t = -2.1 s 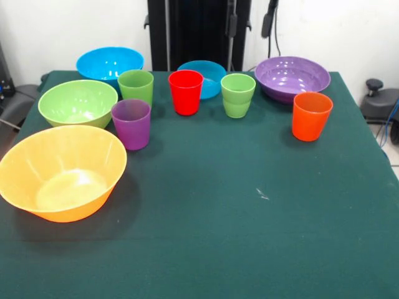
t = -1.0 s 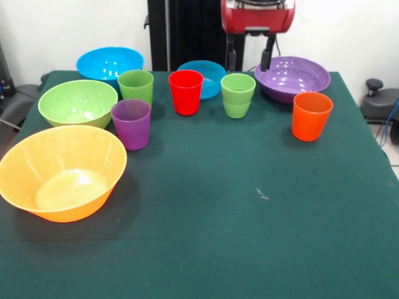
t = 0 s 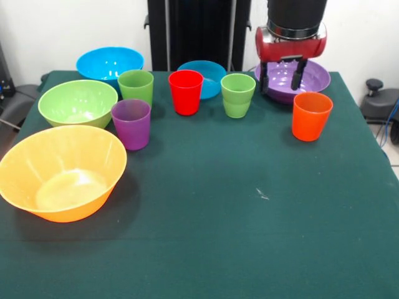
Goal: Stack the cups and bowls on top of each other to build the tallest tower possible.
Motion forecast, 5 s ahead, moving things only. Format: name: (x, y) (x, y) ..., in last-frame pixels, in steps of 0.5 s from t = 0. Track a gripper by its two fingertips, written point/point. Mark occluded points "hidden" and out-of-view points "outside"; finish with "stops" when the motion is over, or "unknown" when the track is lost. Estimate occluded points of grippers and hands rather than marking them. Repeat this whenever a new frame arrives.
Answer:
gripper: (293, 88)/(270, 90) (302, 64)/(276, 66) (310, 38)/(281, 40) (310, 38)/(282, 39) (311, 44)/(284, 45) (300, 64)/(274, 65) (291, 67)/(266, 67) (294, 52)/(267, 52) (277, 47)/(277, 47) (273, 47)/(273, 47) (273, 47)/(273, 47)

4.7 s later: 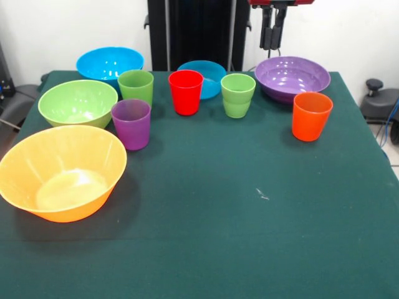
gripper: (273, 47)/(273, 47) (280, 47)/(266, 47) (286, 47)/(260, 47) (283, 53)/(258, 53) (273, 75)/(249, 75) (268, 94)/(244, 95) (247, 95)/(224, 93) (219, 89)/(197, 85) (206, 81)/(185, 76) (216, 80)/(194, 77) (201, 82)/(180, 79)

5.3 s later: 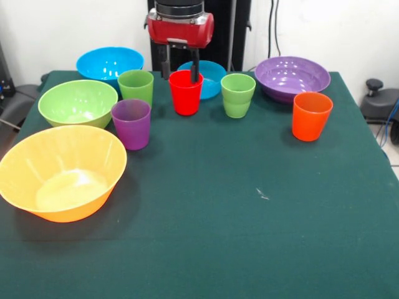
red cup: (186, 92) (186, 92) (186, 92) (186, 92) (186, 92) (186, 92) (187, 92) (192, 91) (191, 91) (183, 93) (171, 94)
gripper: (197, 82)/(175, 79) (185, 77)/(164, 74) (176, 71)/(157, 68) (182, 67)/(162, 65) (185, 71)/(166, 68) (190, 76)/(172, 74) (199, 79)/(181, 78) (211, 83)/(193, 83) (216, 84)/(199, 84) (210, 84)/(193, 83) (185, 79)/(185, 79)

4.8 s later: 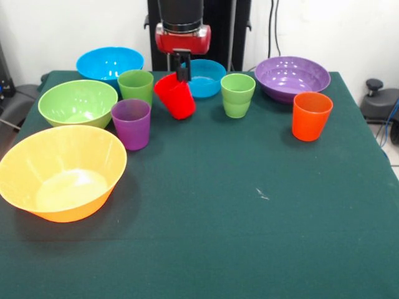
red cup: (175, 95) (166, 93) (164, 93) (170, 94) (185, 94) (209, 93) (234, 96) (249, 97) (257, 107) (269, 118) (282, 123)
gripper: (189, 80)/(189, 80) (174, 73)/(174, 73) (173, 72)/(173, 72) (180, 73)/(180, 73) (195, 73)/(195, 73) (222, 73)/(222, 73) (248, 73)/(248, 73) (262, 74)/(262, 74) (269, 87)/(269, 87) (285, 104)/(285, 104) (301, 105)/(301, 105)

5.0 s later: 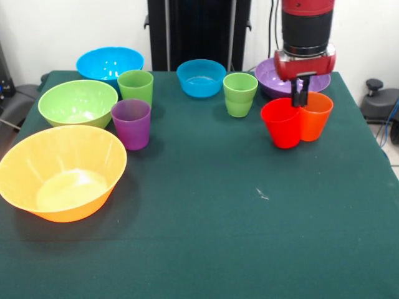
red cup: (282, 123) (303, 130) (308, 140) (293, 150) (269, 151) (250, 145) (266, 154) stops
orange cup: (312, 116) (320, 116) (323, 118) stops
gripper: (301, 105)/(301, 105) (323, 108)/(323, 108) (330, 119)/(330, 119) (313, 131)/(313, 131) (289, 133)/(289, 133) (260, 120)/(260, 120) (274, 114)/(251, 114) (280, 112)/(256, 113) (281, 106)/(258, 107) (281, 110)/(257, 111) (283, 124)/(259, 125)

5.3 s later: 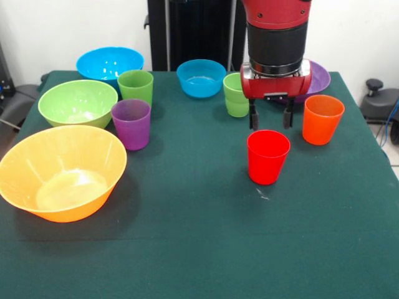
gripper: (285, 127)/(261, 128) (290, 128)/(265, 129) (291, 128)/(266, 130) (278, 142)/(253, 142) (269, 161)/(243, 161) (248, 176)/(221, 175) (208, 185)/(182, 184) (148, 162)/(122, 161) (103, 131)/(77, 131) (139, 133)/(112, 135) (160, 133)/(132, 136)

